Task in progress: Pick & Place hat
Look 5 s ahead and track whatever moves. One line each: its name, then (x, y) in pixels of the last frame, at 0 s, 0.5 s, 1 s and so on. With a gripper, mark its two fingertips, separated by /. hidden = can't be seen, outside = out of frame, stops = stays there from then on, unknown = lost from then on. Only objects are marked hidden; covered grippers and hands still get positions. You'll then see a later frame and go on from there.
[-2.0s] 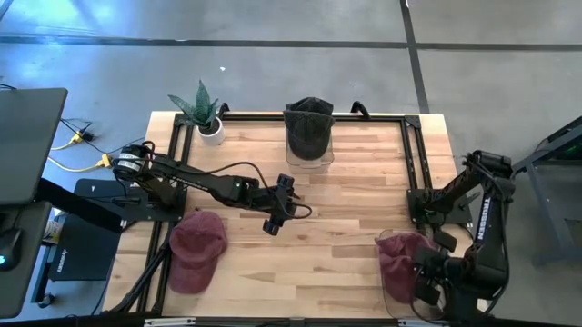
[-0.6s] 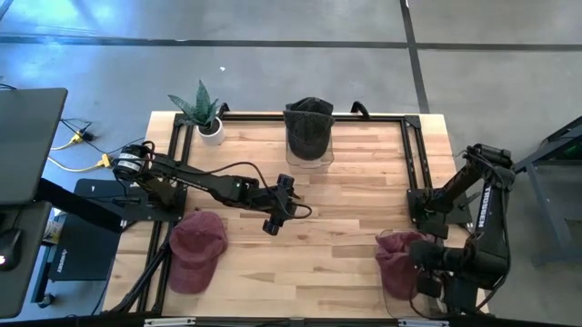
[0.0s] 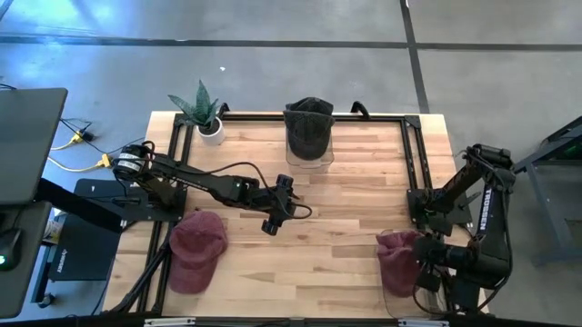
maroon baseball cap: (196, 252) (196, 252) (196, 252) (196, 252) (196, 252) (196, 251) (196, 251) (227, 232) (265, 209) (272, 220) (280, 230)
robot's left gripper: (298, 199)/(293, 215) (298, 199)/(293, 215) (298, 198)/(293, 214) (284, 169)/(286, 185) (226, 212)/(225, 229) (188, 220)/(191, 237) (190, 219)/(192, 235) (209, 229)/(209, 230) (243, 204)/(243, 204) (258, 215)/(258, 215) (267, 235)/(267, 235)
robot's right gripper: (412, 250)/(414, 242) (410, 257)/(414, 243) (393, 246)/(396, 234) (339, 239)/(341, 229) (294, 248)/(292, 240) (295, 239)/(293, 230) (292, 239)/(289, 231) (297, 236)/(295, 227) (309, 231)/(307, 222) (312, 225)/(311, 216) (313, 234)/(310, 222)

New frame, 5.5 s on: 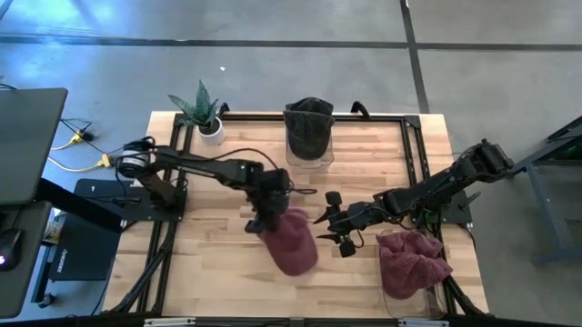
maroon baseball cap: (287, 241) (286, 239) (284, 237) (299, 236) (304, 236) (304, 237) (305, 237) (305, 237) (305, 232) (308, 234) (307, 241)
robot's left gripper: (277, 226)/(274, 232) (258, 220)/(256, 234) (255, 229)/(257, 243) (279, 210)/(276, 225) (274, 212)/(275, 226) (282, 215)/(284, 230) (285, 215)/(286, 229) (292, 203)/(294, 219) (285, 194)/(291, 209) (298, 213)/(302, 226) (298, 228)/(298, 229)
robot's right gripper: (316, 237)/(313, 225) (317, 237)/(314, 225) (320, 240)/(316, 229) (318, 243)/(315, 232) (312, 216)/(313, 203) (307, 228)/(304, 217) (310, 235)/(309, 234) (311, 215)/(311, 215) (314, 208)/(314, 207) (314, 209)/(314, 209) (319, 215)/(319, 215)

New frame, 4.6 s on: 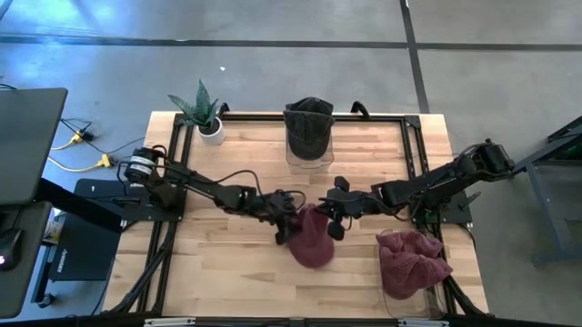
maroon baseball cap: (308, 235) (307, 242) (306, 250) (303, 255) (305, 263) (308, 269) (307, 271) (312, 273) (314, 273) (315, 273) (316, 269)
robot's left gripper: (299, 217)/(301, 228) (298, 229)/(297, 229) (296, 242)/(296, 243) (299, 236)/(299, 236) (293, 253)/(292, 254) (299, 259)/(288, 270) (304, 274)/(298, 280) (305, 266)/(305, 267) (308, 258)/(307, 258) stops
robot's right gripper: (314, 210)/(314, 209) (321, 220)/(321, 219) (321, 243)/(319, 236) (327, 262)/(320, 252) (329, 266)/(327, 264) (328, 264)/(327, 262) (329, 263)/(328, 262) (327, 262)/(323, 256) (337, 271)/(325, 258) (345, 276)/(328, 269) (336, 266)/(324, 255)

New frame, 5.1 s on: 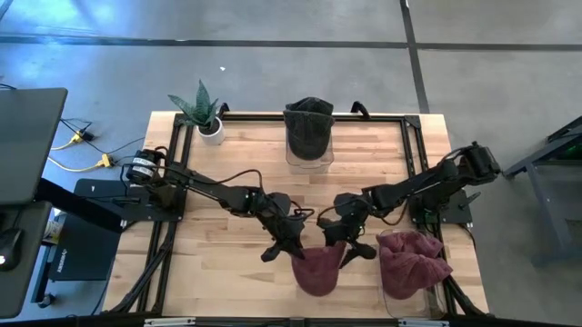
maroon baseball cap: (316, 268) (313, 269) (312, 265) (311, 262) (307, 263) (309, 263) (309, 263) (317, 253) (350, 261) (388, 276) (405, 282)
robot's left gripper: (304, 259)/(304, 259) (291, 270)/(291, 270) (298, 252)/(296, 254) (304, 246)/(297, 253) (303, 248)/(303, 249) (306, 246)/(305, 246) (307, 245)/(306, 246) (289, 237)/(287, 241) (281, 209)/(281, 215) (280, 205)/(280, 211) (287, 202)/(286, 208)
robot's right gripper: (338, 269)/(325, 258) (344, 272)/(330, 262) (343, 275)/(328, 264) (337, 274)/(323, 262) (314, 256)/(306, 240) (312, 255)/(305, 240) (309, 248)/(308, 245) (325, 252)/(324, 251) (342, 240)/(342, 239) (394, 275)/(394, 274) (412, 289)/(412, 287)

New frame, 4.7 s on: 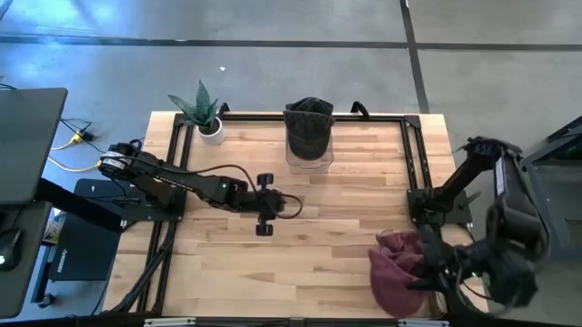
maroon baseball cap: (400, 282) (408, 281) (413, 280) stops
robot's left gripper: (283, 202)/(283, 208) (287, 202)/(287, 208) (287, 202)/(287, 208) (287, 202)/(287, 208) (287, 202)/(287, 208) (287, 202)/(287, 209) (287, 202)/(287, 209) (289, 206)/(289, 213) (285, 212)/(284, 217) (290, 174)/(290, 174) (257, 168)/(257, 168)
robot's right gripper: (406, 286)/(405, 285) (413, 291)/(413, 289) (410, 291)/(410, 289) (413, 284)/(413, 283) (419, 272)/(420, 269) (410, 272)/(413, 260) (403, 293)/(403, 279) (393, 276)/(393, 270) (352, 229)/(352, 228) (336, 176)/(335, 176) (355, 186)/(355, 186)

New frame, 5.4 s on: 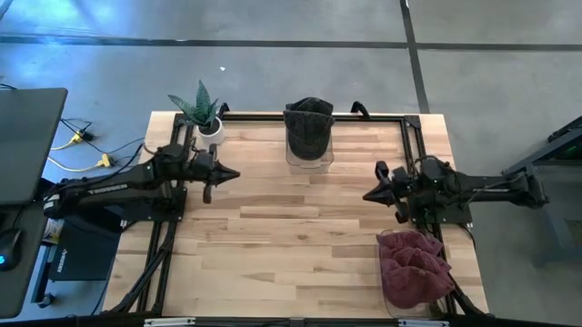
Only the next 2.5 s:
robot's left gripper: (241, 175)/(241, 175) (231, 184)/(231, 184) (231, 191)/(231, 191) (232, 199)/(232, 199) stops
robot's right gripper: (362, 198)/(362, 198) (367, 202)/(367, 201) (368, 206)/(368, 206) (369, 208)/(369, 208) (366, 198)/(366, 198) (360, 198)/(360, 198)

